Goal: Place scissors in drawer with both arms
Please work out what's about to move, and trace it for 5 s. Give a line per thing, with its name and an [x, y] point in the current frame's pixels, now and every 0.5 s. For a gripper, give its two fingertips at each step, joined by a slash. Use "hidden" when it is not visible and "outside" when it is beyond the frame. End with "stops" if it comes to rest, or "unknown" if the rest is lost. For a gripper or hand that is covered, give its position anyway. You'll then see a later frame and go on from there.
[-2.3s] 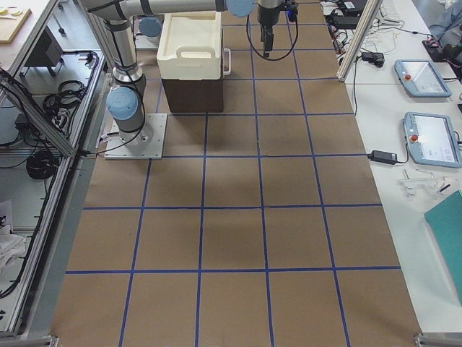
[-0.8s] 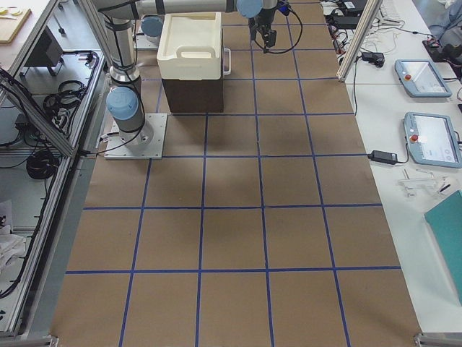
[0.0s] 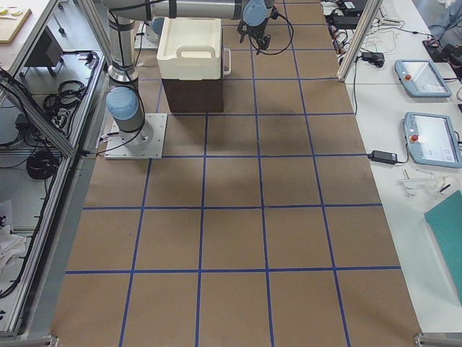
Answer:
robot's left gripper: outside outside outside/[258, 1] [276, 4]/[263, 6] [279, 8]/[266, 8] [280, 12]/[267, 12] [279, 13]/[268, 14] [278, 13]/[269, 13] [276, 13]/[271, 13] [275, 7]/[271, 7] outside
robot's right gripper: [242, 44]/[257, 54] [235, 52]/[252, 61] [231, 58]/[249, 65] [233, 58]/[250, 63] [231, 59]/[248, 65] [230, 60]/[247, 67] [228, 62]/[245, 69] [228, 62]/[244, 69] [228, 63]/[244, 69] [230, 64]/[246, 70] [232, 63]/[248, 69]

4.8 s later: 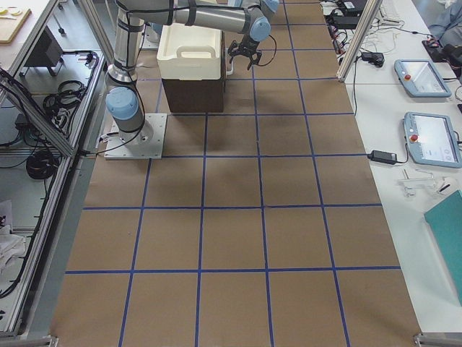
wooden drawer with white handle: [210, 64] [216, 64] [222, 64] [229, 65] [237, 66] [240, 66] stops
robot's left gripper: [273, 0]/[269, 0] outside outside outside outside outside outside outside outside [271, 7]/[266, 7] [268, 19]/[262, 19]
robot's right gripper: [231, 63]/[247, 69] [234, 63]/[251, 68] [241, 63]/[258, 68] [251, 63]/[268, 67] [259, 65]/[277, 67] [265, 65]/[283, 67] [266, 63]/[284, 65] [270, 49]/[289, 52] [259, 46]/[279, 55] [247, 41]/[261, 55] [243, 44]/[252, 58]

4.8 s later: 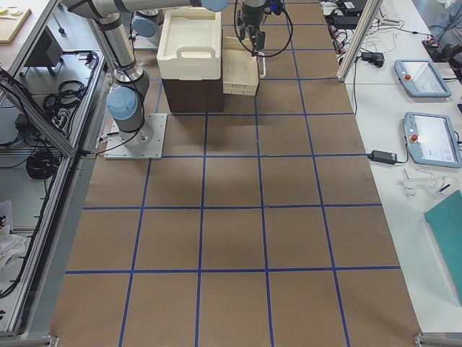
robot's left gripper: [270, 15]/[264, 14] [264, 26]/[258, 26] [255, 38]/[250, 37] [248, 46]/[242, 45] [245, 50]/[239, 48] [245, 51]/[239, 49] [252, 48]/[235, 45] [260, 32]/[243, 36] [269, 7]/[262, 16] outside outside

